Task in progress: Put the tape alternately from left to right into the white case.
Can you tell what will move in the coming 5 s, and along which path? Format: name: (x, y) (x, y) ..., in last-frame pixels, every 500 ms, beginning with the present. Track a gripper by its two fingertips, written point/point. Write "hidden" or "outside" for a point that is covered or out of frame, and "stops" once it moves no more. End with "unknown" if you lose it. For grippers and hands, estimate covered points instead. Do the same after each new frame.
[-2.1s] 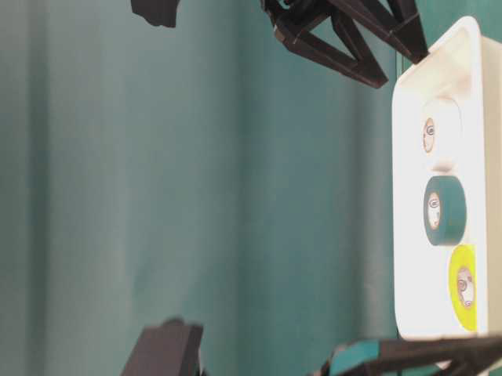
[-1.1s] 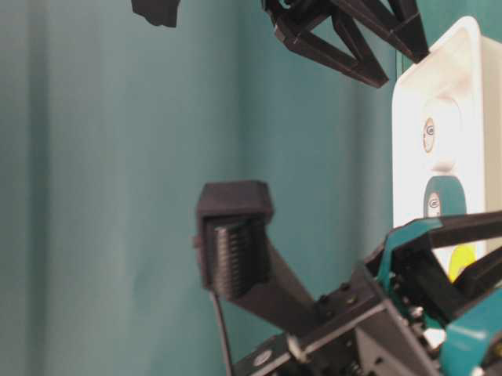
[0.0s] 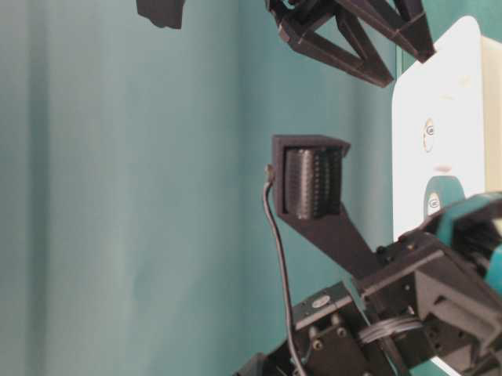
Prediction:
black tape roll: hidden hidden hidden (486, 211) (438, 207) (417, 201) (420, 199) (425, 199) (443, 199) (461, 200) (468, 200)
robot's left gripper: outside outside outside outside (441, 209)/(454, 214) (415, 196)/(426, 196) (419, 195)/(430, 195) (419, 195)/(430, 195) (405, 195)/(447, 196) (404, 195)/(449, 202) (422, 244)/(475, 272)
robot's right gripper: (425, 57)/(393, 79) (432, 56)/(399, 78) (432, 57)/(398, 78) (434, 56)/(399, 78) (433, 56)/(399, 78) (432, 56)/(399, 78) (434, 56)/(400, 78) stops

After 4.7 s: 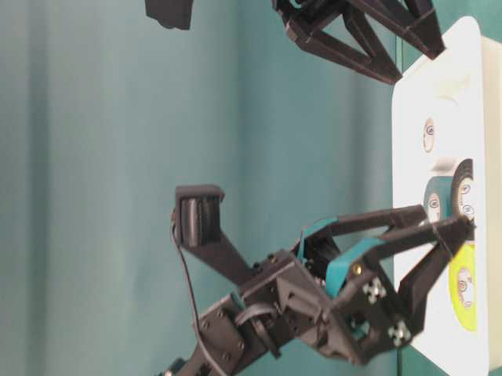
robot's left gripper: (412, 209)/(461, 222) (423, 268)/(475, 301) (430, 316)/(483, 367) (434, 355)/outside (428, 351)/outside stops
robot's right gripper: (436, 53)/(401, 76) (435, 53)/(401, 76) (435, 53)/(403, 75) (435, 53)/(403, 74) (436, 52)/(404, 74) outside/(436, 40) outside outside outside outside outside

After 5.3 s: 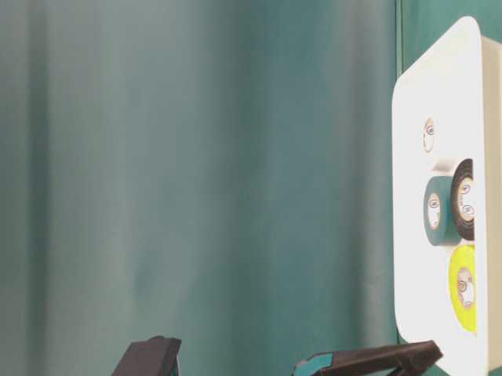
red tape roll: hidden hidden hidden hidden hidden hidden (417, 88) (435, 100) (461, 116) (462, 114) (463, 112)
robot's right gripper: outside outside outside outside (441, 80)/(437, 80) (404, 86)/(402, 84) (406, 93)/(404, 90) (406, 93)/(404, 90) (423, 95)/(404, 75) (425, 70)/(406, 53) outside

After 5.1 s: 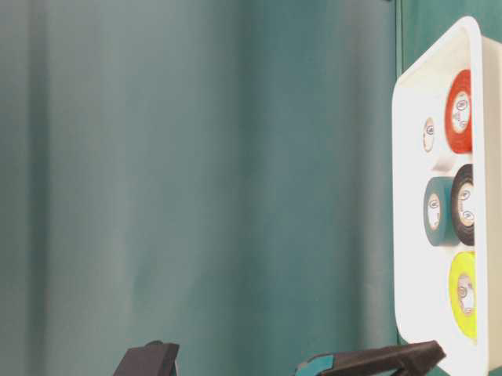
robot's left gripper: (427, 349)/outside (419, 340)/outside (383, 303)/(422, 351) (365, 277)/(400, 317) (455, 166)/outside outside outside outside outside outside outside

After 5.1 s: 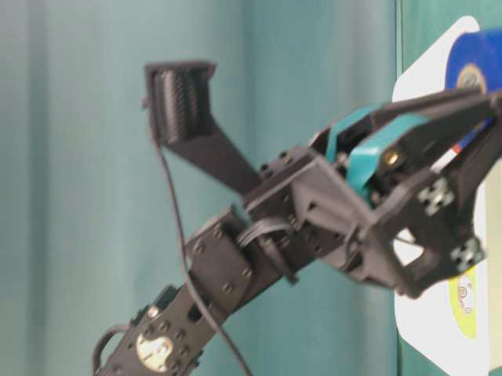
blue tape roll: (484, 88) (462, 181) (405, 257) (392, 286) (399, 291) (406, 294) (423, 293) (439, 292) stops
robot's left gripper: (488, 85)/outside (461, 176)/(480, 183) (405, 251)/(417, 255) (392, 280)/(402, 281) (398, 286)/(407, 285) (399, 289)/(414, 289) (393, 292)/(426, 291) (390, 295)/(425, 301) (401, 324)/(442, 352) (418, 366)/outside outside

